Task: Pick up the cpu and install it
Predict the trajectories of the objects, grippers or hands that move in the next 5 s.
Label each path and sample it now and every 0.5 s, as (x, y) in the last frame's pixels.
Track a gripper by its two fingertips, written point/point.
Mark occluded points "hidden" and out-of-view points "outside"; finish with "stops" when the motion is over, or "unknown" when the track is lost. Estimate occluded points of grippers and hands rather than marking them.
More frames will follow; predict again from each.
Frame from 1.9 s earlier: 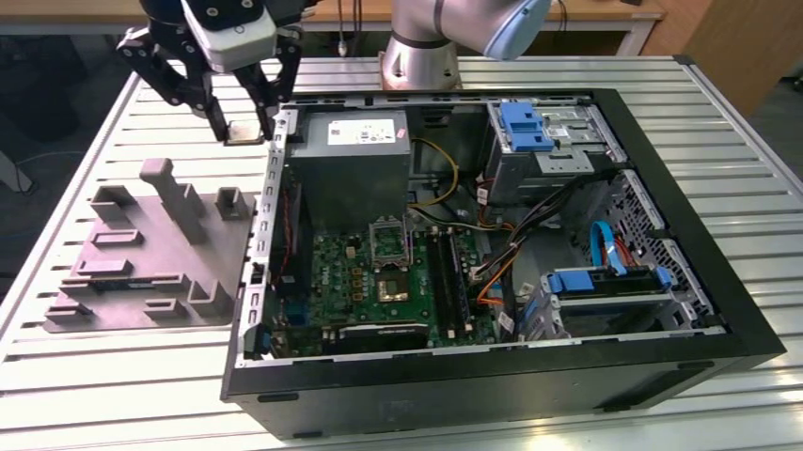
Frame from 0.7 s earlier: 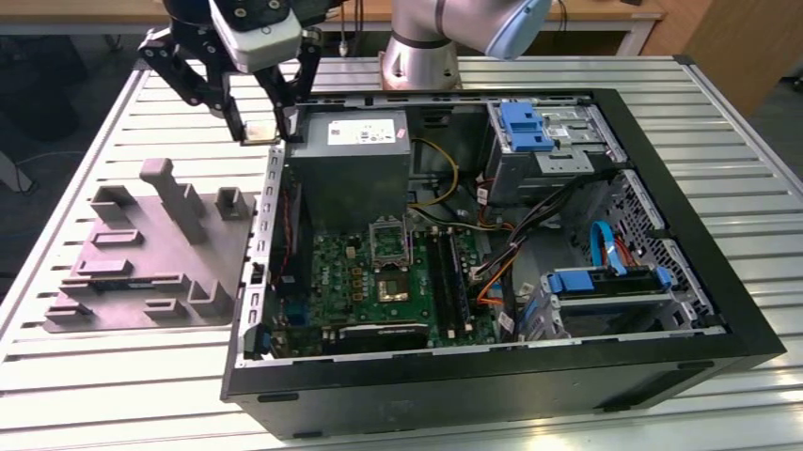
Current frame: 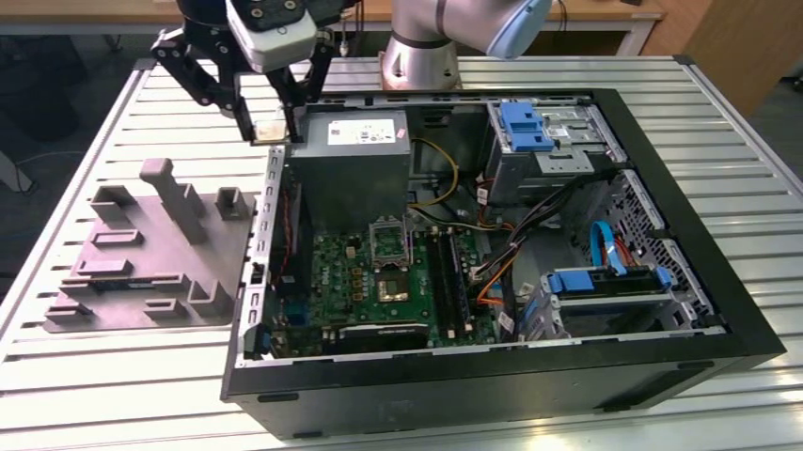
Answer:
square silver CPU: (270, 132) (277, 132) (284, 131) (292, 130) (300, 130) (316, 130) (325, 135) (335, 140) (352, 143) (369, 146) (386, 149)
gripper: (297, 141)/(257, 144) (303, 141)/(264, 143) (310, 141)/(271, 143) (318, 141)/(278, 143) (326, 140)/(287, 143) (340, 140)/(301, 142) (352, 143)/(313, 145) (357, 153)/(318, 155) (370, 159)/(331, 161) (393, 158)/(354, 160) (416, 157)/(377, 160)

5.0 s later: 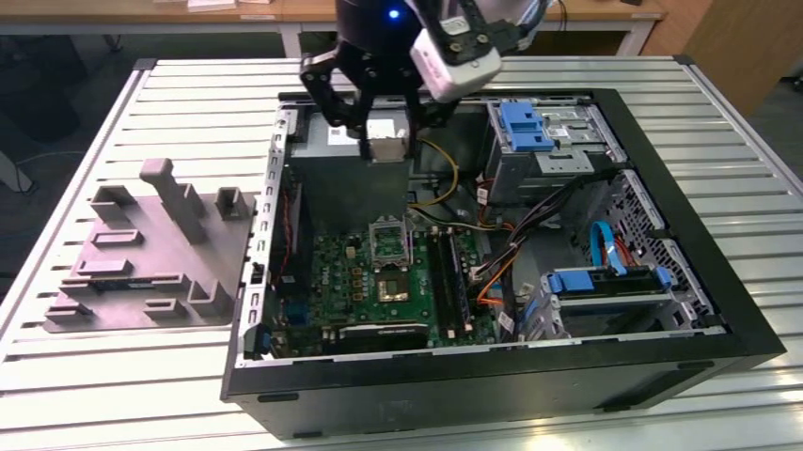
square silver CPU: (386, 149) (404, 150) (422, 150) (429, 150) (429, 151) (429, 152) (429, 154) (429, 156) (429, 157) stops
gripper: (416, 157)/(377, 160) (439, 157)/(400, 159) (450, 156)/(412, 158) (451, 156)/(412, 158) (451, 157)/(412, 159) (451, 158)/(413, 160) (451, 160)/(413, 162) (451, 162)/(413, 165) stops

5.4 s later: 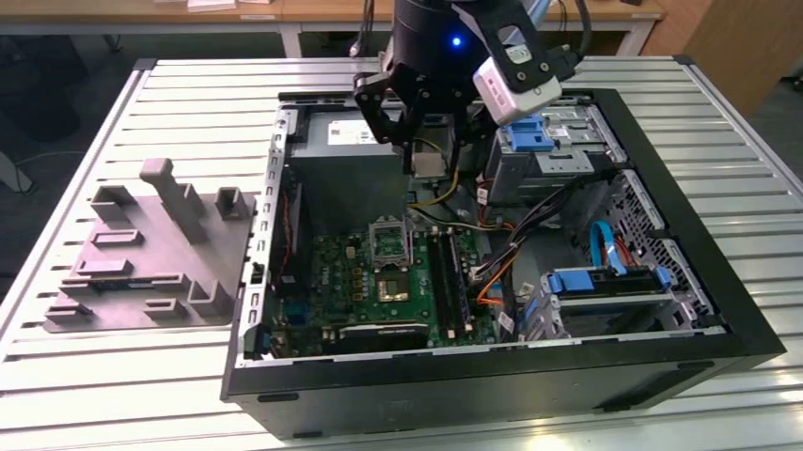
square silver CPU: (429, 164) (429, 167) (429, 170) (429, 171) (428, 173) (428, 175) (428, 177) (428, 180) (428, 183) stops
gripper: (450, 172)/(413, 174) (450, 174)/(413, 176) (450, 176)/(413, 178) (450, 177)/(413, 180) (450, 179)/(413, 181) (450, 181)/(413, 183) (450, 183)/(413, 185) (450, 186)/(413, 188) (450, 188)/(413, 190) (450, 192)/(413, 194) (449, 198)/(412, 200)

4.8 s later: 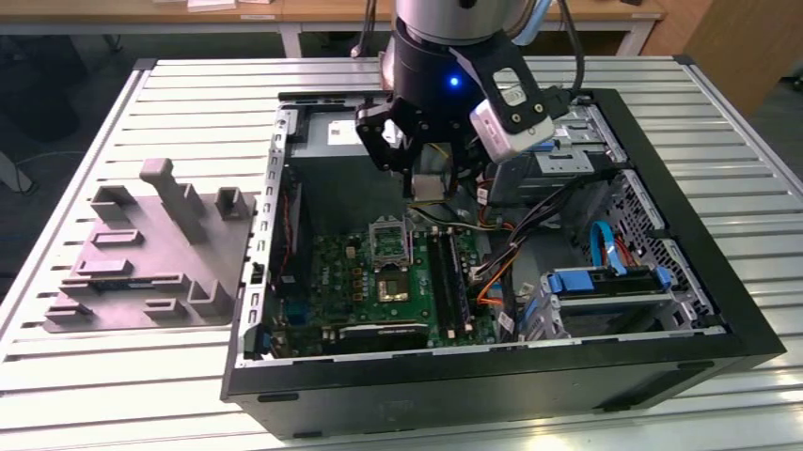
square silver CPU: (428, 188) (427, 189) (427, 191) (427, 192) (426, 194) (425, 198) (425, 201) (425, 201) (423, 203) (419, 207) (418, 212)
gripper: (450, 196)/(413, 198) (448, 199)/(412, 202) (448, 199)/(412, 202) (448, 199)/(411, 202) (448, 202)/(411, 204) (447, 205)/(411, 207) (447, 207)/(411, 210) (447, 208)/(411, 210) (442, 210)/(406, 212) (441, 215)/(406, 217) (440, 219)/(405, 221)

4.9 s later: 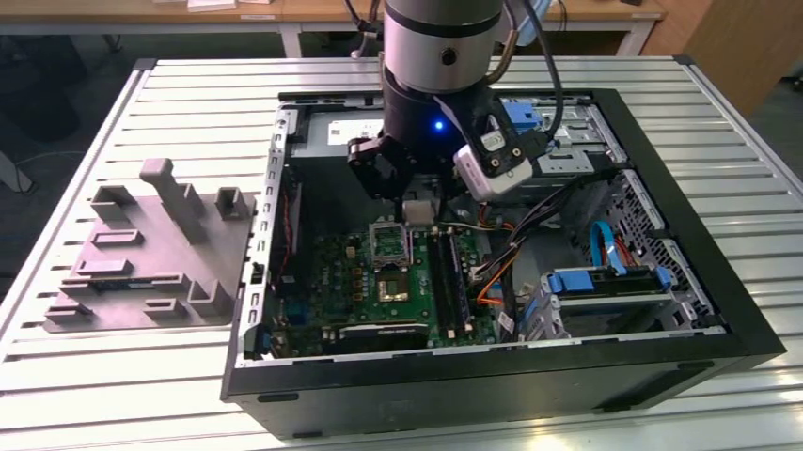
square silver CPU: (418, 212) (418, 213) (418, 213) (418, 214) (417, 216) (416, 219) (412, 222) (409, 226) (408, 230) (406, 234) (405, 238)
gripper: (440, 219)/(405, 221) (440, 219)/(405, 222) (440, 220)/(405, 223) (440, 221)/(405, 223) (440, 222)/(405, 224) (436, 226)/(401, 228) (431, 230)/(397, 232) (431, 233)/(396, 235) (429, 237)/(396, 240) (428, 241)/(395, 243) (427, 245)/(395, 248)

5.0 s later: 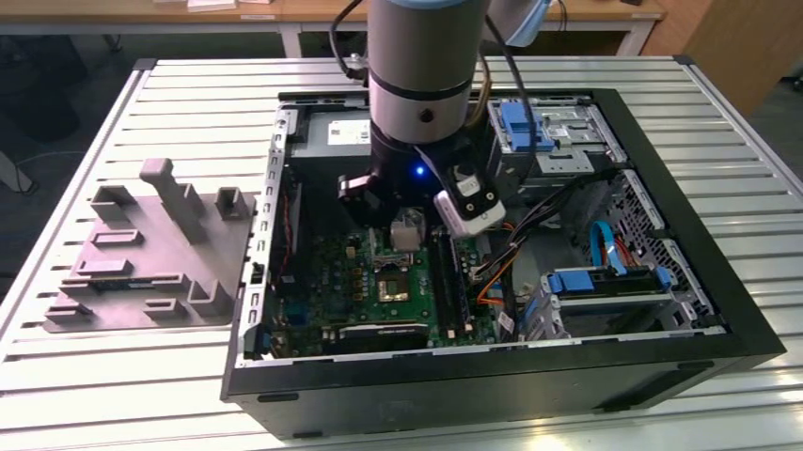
square silver CPU: (405, 238) (404, 242) (404, 243) (404, 243) (404, 246) (403, 248) (403, 251) stops
gripper: (427, 245)/(395, 248) (427, 249)/(394, 251) (427, 249)/(394, 252) (427, 249)/(394, 252) (427, 249)/(394, 252) (426, 252)/(394, 254) (425, 257)/(394, 260) stops

